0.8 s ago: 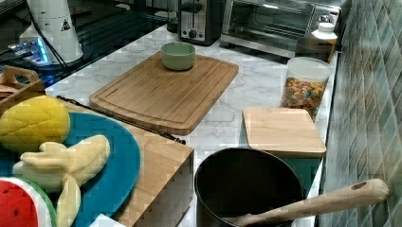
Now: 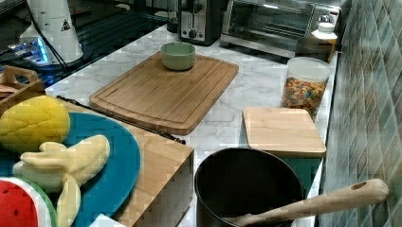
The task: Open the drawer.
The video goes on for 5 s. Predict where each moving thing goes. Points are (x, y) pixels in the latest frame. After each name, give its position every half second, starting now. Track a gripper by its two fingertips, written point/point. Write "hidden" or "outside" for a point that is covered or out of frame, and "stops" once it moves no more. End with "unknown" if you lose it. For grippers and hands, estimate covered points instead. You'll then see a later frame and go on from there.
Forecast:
wooden drawer with black handle: (80, 164) (80, 164) (80, 164) (80, 164) (80, 164) (80, 164) (80, 164) (80, 164) (80, 164) (102, 145) (123, 125)
black robot gripper: outside outside outside (102, 91)/(141, 80) (111, 99)/(146, 87) (119, 107)/(152, 95) (117, 117)/(147, 105) (111, 127)/(141, 116) (105, 137)/(134, 127) (126, 119)/(153, 110) (148, 101)/(172, 93)

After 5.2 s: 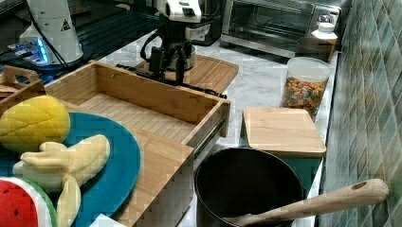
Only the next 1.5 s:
wooden drawer with black handle: (131, 117) (141, 108) stops
black robot gripper: (156, 94)/(179, 86) (165, 87)/(185, 79) stops

